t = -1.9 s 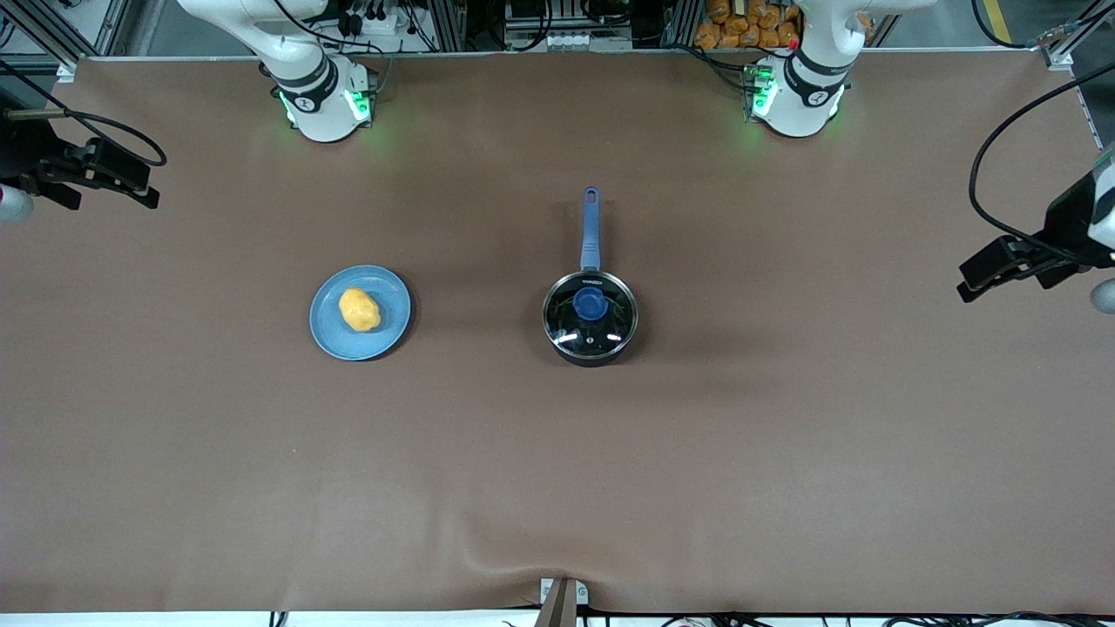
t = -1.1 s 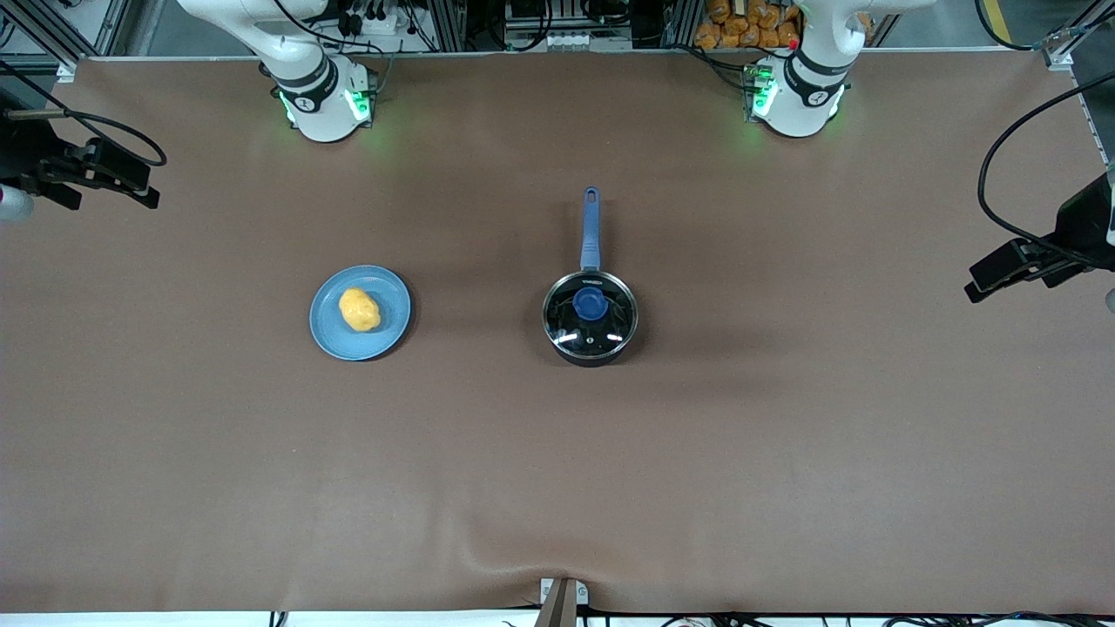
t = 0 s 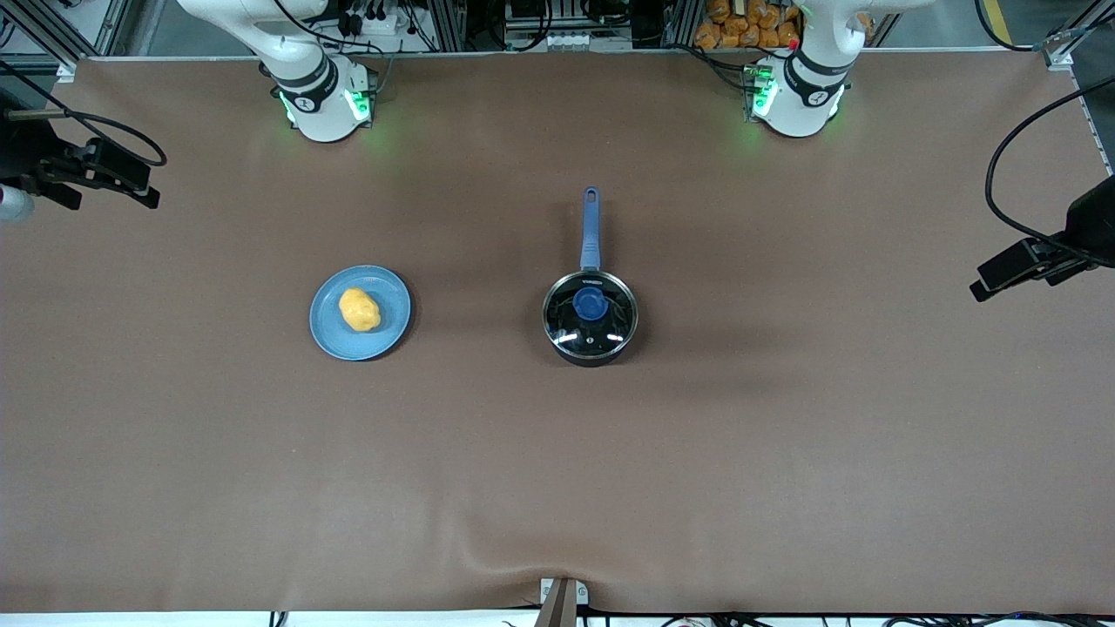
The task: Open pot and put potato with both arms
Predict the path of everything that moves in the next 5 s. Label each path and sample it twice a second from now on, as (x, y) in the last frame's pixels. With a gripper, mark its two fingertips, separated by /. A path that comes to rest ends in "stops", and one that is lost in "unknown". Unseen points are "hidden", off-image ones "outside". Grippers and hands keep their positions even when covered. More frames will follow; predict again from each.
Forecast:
robot's left gripper: (978, 295)/(1044, 279) (933, 303)/(994, 285) (759, 321)/(814, 299) (691, 347)/(742, 324) (671, 353)/(721, 328) (571, 314)/(620, 301) (560, 281)/(609, 274) (570, 284)/(619, 279) (578, 306)/(627, 301) (569, 305)/(617, 300) (567, 308)/(616, 304)

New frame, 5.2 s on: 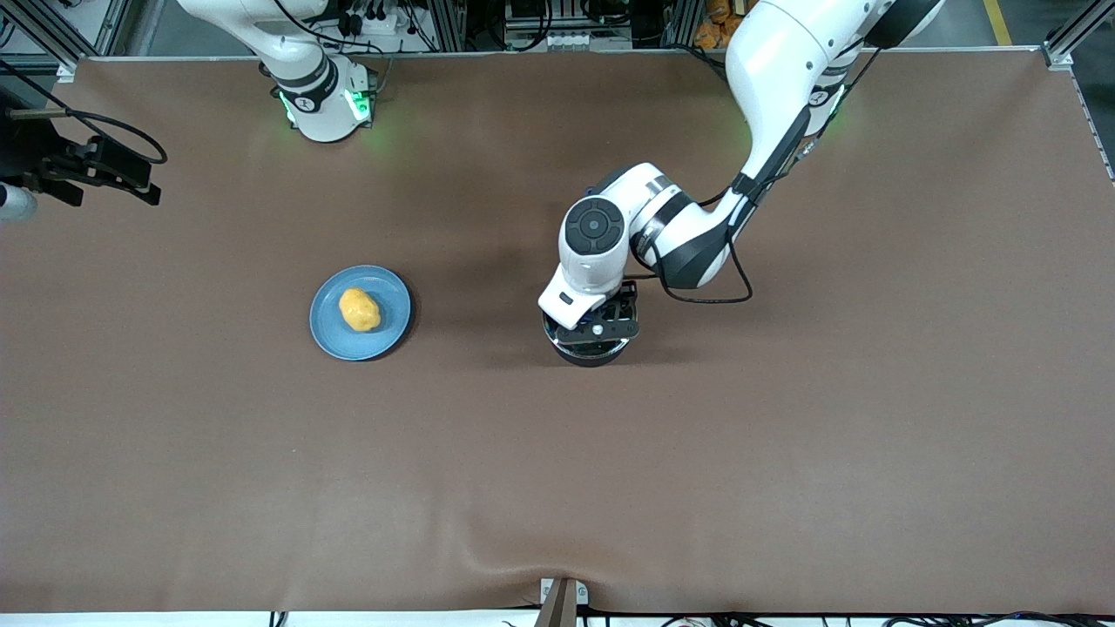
glass lid with blue knob: (591, 315) (615, 323) (639, 330) (692, 339) (833, 349) (878, 338) (850, 317) (838, 322) (826, 327) stops
yellow potato: (359, 310) (359, 310) (359, 310) (359, 310) (359, 310) (359, 310) (359, 310) (359, 310) (359, 310) (360, 313) (381, 319)
robot's left gripper: (570, 310)/(612, 306) (581, 312)/(604, 310) (595, 313)/(618, 310) (677, 342)/(703, 334) (825, 355)/(852, 344) (865, 342)/(892, 334) (841, 319)/(866, 316) (832, 327)/(854, 325) (817, 327)/(838, 326) (815, 336)/(859, 335) (880, 345)/(937, 343)
robot's right gripper: (83, 199)/(155, 197) (84, 198)/(155, 197) (84, 198)/(156, 197) (84, 199)/(156, 197) (129, 237)/(194, 236) (228, 297)/(283, 292) (316, 308)/(363, 290) (331, 321)/(374, 300) (340, 325)/(381, 304) (343, 322)/(378, 304) (347, 331)/(377, 317)

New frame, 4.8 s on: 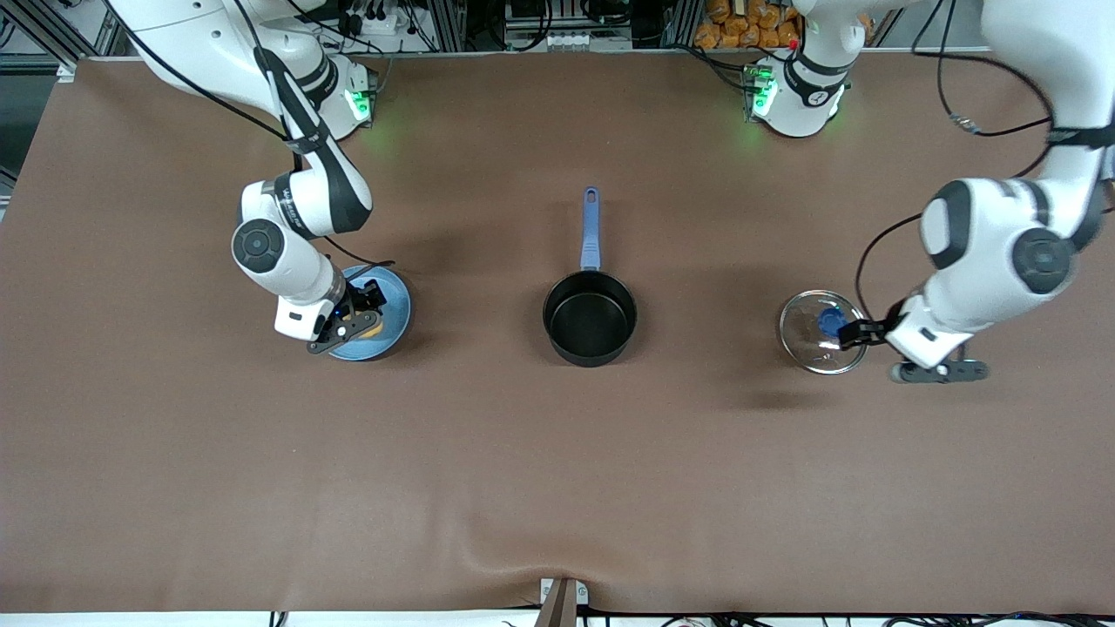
yellow potato: (362, 317) (407, 322) (522, 320) (584, 317) stops
robot's left gripper: (846, 346)/(896, 345) (922, 336)/(986, 333) (970, 309)/(1043, 305) (967, 309)/(1039, 304) (954, 303)/(1025, 296) stops
robot's right gripper: (346, 328)/(375, 313) (390, 321)/(425, 312) (517, 316)/(553, 312) (565, 321)/(599, 320) (575, 313)/(608, 313) (578, 321)/(609, 321) (571, 321)/(612, 321) (569, 315)/(616, 316) (550, 309)/(603, 313) (390, 348)/(449, 358) (234, 345)/(296, 358)

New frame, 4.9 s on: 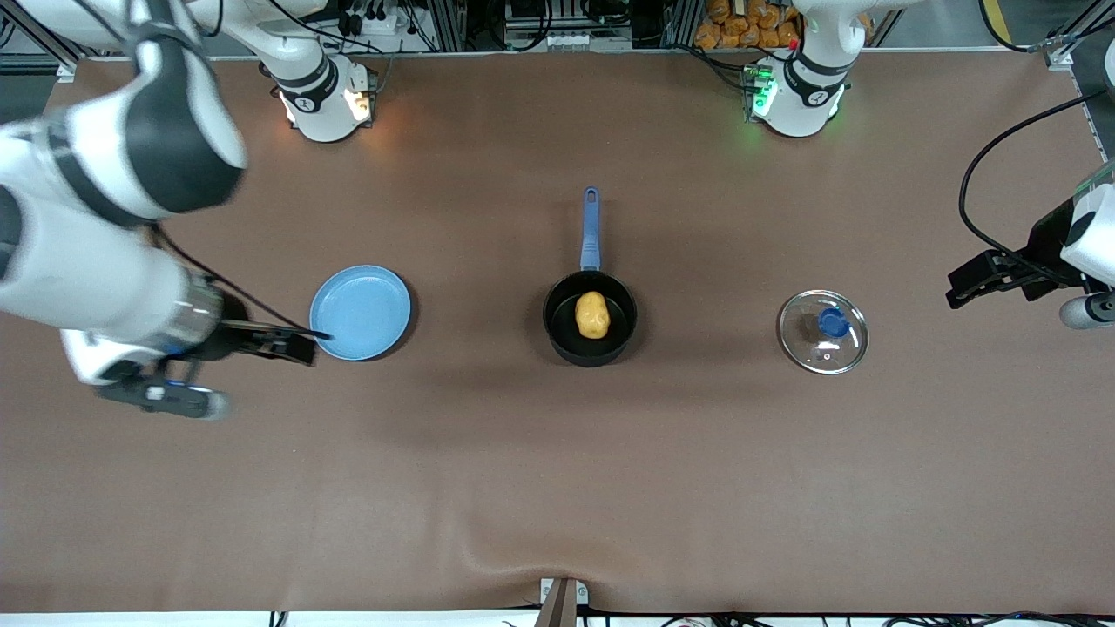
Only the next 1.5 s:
robot's right gripper: (251, 347)/(313, 359) (167, 299)/(234, 313) (121, 205)/(196, 217) (83, 210)/(156, 217)

